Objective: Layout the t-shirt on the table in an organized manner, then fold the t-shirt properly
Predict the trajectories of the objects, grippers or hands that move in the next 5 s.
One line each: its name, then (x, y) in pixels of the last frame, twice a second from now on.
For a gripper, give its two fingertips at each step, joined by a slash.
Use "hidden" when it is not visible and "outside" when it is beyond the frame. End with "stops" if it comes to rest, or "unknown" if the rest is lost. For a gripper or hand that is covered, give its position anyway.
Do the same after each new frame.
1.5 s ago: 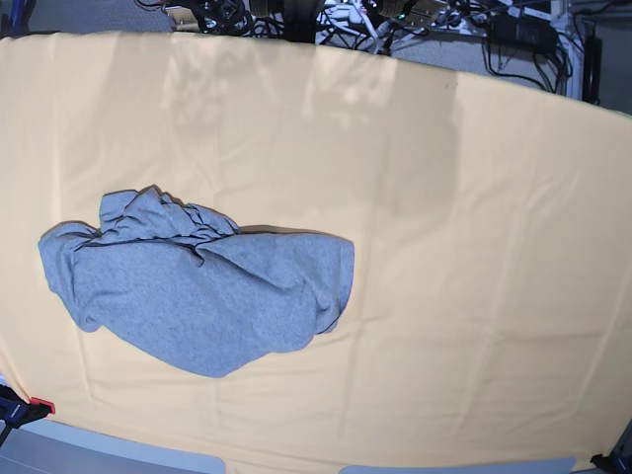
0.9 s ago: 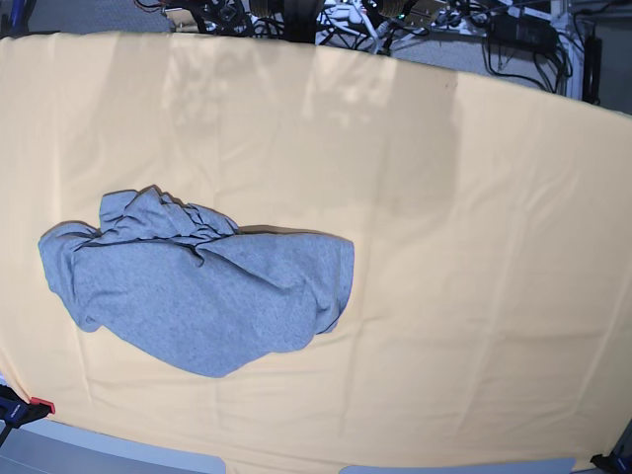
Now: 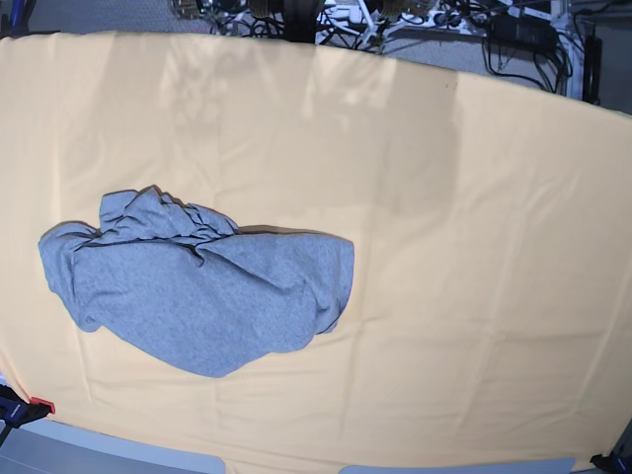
blue-grey t-shirt: (197, 282) (197, 282) (197, 282) (197, 282) (197, 282) (197, 282) (197, 282) (197, 282) (197, 282) (189, 266) (183, 251)
robot's left gripper: (369, 3)/(368, 3) outside outside (411, 5)/(410, 4) (405, 65)/(404, 64) (402, 128)/(402, 127) (402, 130)/(401, 129) (406, 131)/(405, 130) (406, 131)/(405, 130) (406, 131)/(406, 130) (396, 141)/(395, 141)
robot's right gripper: outside outside outside outside (175, 3)/(174, 4) (128, 101)/(127, 102) (122, 206)/(120, 206) (159, 217)/(126, 224) (144, 226)/(142, 226) (112, 205)/(109, 207) (60, 148)/(57, 149)

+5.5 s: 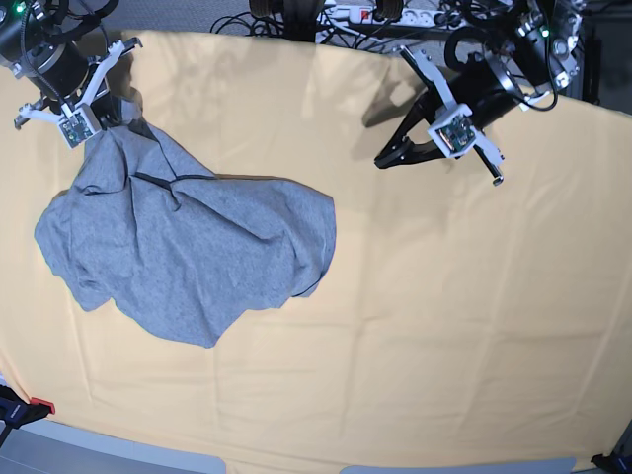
blue-grey t-shirt: (180, 237) (180, 237) (177, 237) (164, 240) (161, 243) (166, 245) (162, 242) stops
robot's left gripper: (384, 158)/(383, 157) (334, 189)/(323, 163) (304, 234)/(294, 208) (292, 256)/(291, 253) (300, 364)/(298, 362) (303, 377)/(302, 375) (289, 391)/(287, 388) (282, 397)/(255, 372) (262, 346)/(244, 322) (246, 301)/(237, 284) (252, 268)/(243, 253)
robot's right gripper: (120, 125)/(117, 127) (121, 122)/(119, 124) (123, 122)/(120, 124) (125, 122)/(122, 124) (125, 122)/(122, 124) (130, 117)/(128, 119) (84, 134)/(81, 135) (90, 131)/(87, 132) (90, 135)/(87, 136) stops

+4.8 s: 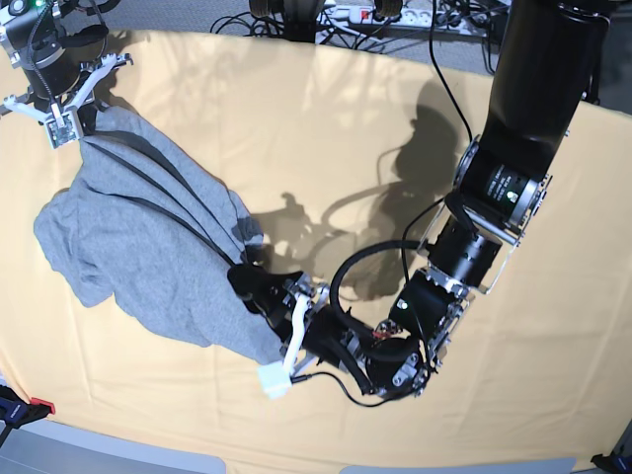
blue-grey t-shirt: (162, 242) (162, 242) (162, 242) (162, 242) (161, 242) (160, 244) (165, 254) (166, 260) (179, 255) (194, 248) (202, 237)
robot's left gripper: (246, 293)/(237, 277) (265, 238)/(258, 221) (267, 235)/(257, 214) (233, 209)/(232, 206) (245, 224)/(245, 222) (233, 246)/(233, 244) (289, 272)/(288, 271) (320, 337)/(319, 336) (324, 287)/(323, 285) (370, 220)/(370, 218) (479, 200)/(479, 199)
robot's right gripper: (90, 138)/(87, 139) (90, 138)/(87, 139) (90, 138)/(87, 139) (90, 138)/(87, 139) (90, 139)/(87, 140) (94, 142)/(91, 144) (94, 157)/(91, 158) (113, 161)/(110, 163) (104, 177)/(101, 179) (112, 176)/(109, 178) (113, 153)/(110, 154)

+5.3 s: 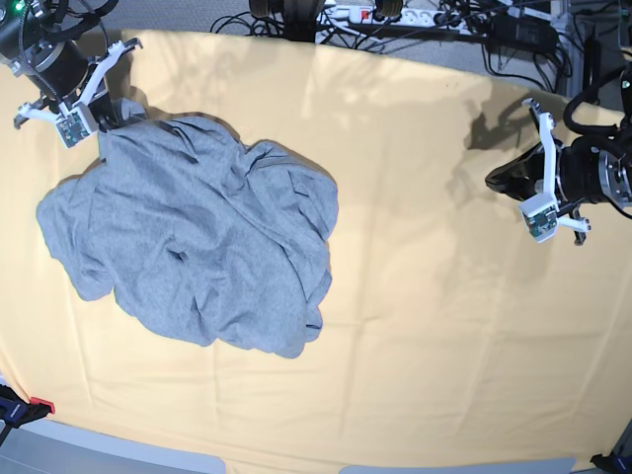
blue-grey t-shirt: (196, 234) (196, 234) (196, 234) (196, 234) (204, 230) (221, 226) (231, 228) stops
robot's left gripper: (491, 181)/(491, 181) (407, 180)/(396, 142) (325, 190)/(316, 153) (305, 180)/(305, 179) (362, 206)/(362, 205) (447, 219)/(446, 217) (470, 221)/(469, 219) (452, 210)/(452, 209) (474, 218)/(473, 217) (480, 220)/(480, 219) (480, 220)/(480, 219)
robot's right gripper: (126, 126)/(123, 128) (136, 134)/(133, 136) (135, 134)/(133, 136) (135, 135)/(133, 137) (142, 134)/(139, 136) (186, 116)/(184, 118) (190, 115)/(187, 117) (218, 190)/(189, 214) (157, 176)/(124, 200) (180, 109)/(150, 135) (196, 117)/(167, 137)

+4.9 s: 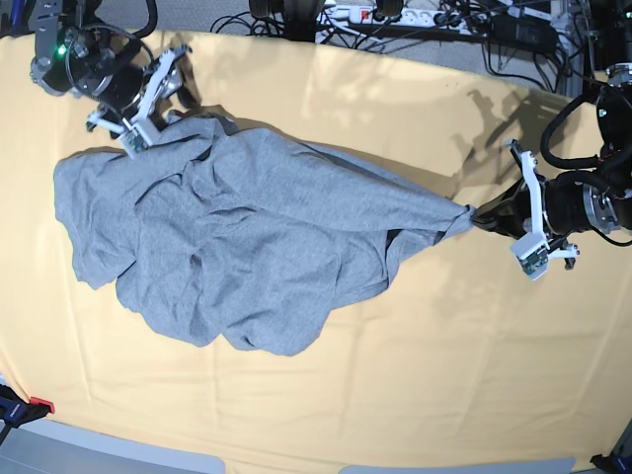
blue-grey t-shirt: (234, 227) (234, 227) (231, 216) (228, 203) (225, 193) (224, 190) (224, 190) (225, 189) (224, 186) (222, 179) (223, 171)
robot's left gripper: (480, 220)/(480, 219) (478, 219)/(477, 218) (470, 219)/(470, 217) (469, 218)/(469, 217) (469, 218)/(469, 217) (470, 218)/(469, 217) (471, 218)/(470, 217) (471, 219)/(470, 217) (471, 218)/(470, 217) (470, 218)/(470, 217) (484, 188)/(483, 187)
robot's right gripper: (202, 109)/(173, 131) (188, 129)/(185, 131) (124, 135)/(120, 137) (122, 39)/(118, 42) (165, 13)/(134, 40) (76, 124)/(37, 137) (76, 175)/(49, 172) (85, 162)/(80, 162) (55, 130)/(54, 130) (62, 59)/(61, 59) (37, 71)/(35, 71)

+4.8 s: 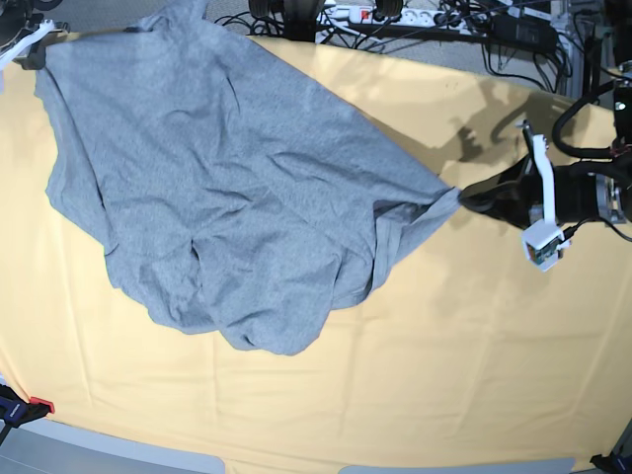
blue-grey t-shirt: (221, 174) (226, 167) (229, 158) (229, 159) (229, 159) (229, 160) (230, 163) (230, 166) (229, 167) (218, 160) (216, 163)
robot's left gripper: (464, 202)/(464, 201) (486, 152)/(486, 150) (490, 97)/(490, 96) (486, 127)/(478, 83) (481, 255)/(459, 228) (450, 259)/(433, 251) (351, 236)/(336, 222) (330, 264)/(328, 263) (347, 280)/(346, 278) (283, 233)/(282, 231) (258, 260)/(246, 237)
robot's right gripper: (42, 71)/(41, 71) (30, 76)/(28, 77) (24, 79)/(23, 80) (38, 79)/(9, 84) (38, 79)/(9, 84) (39, 86)/(9, 91) (38, 87)/(9, 92) (38, 87)/(9, 92) (38, 90)/(9, 96) stops

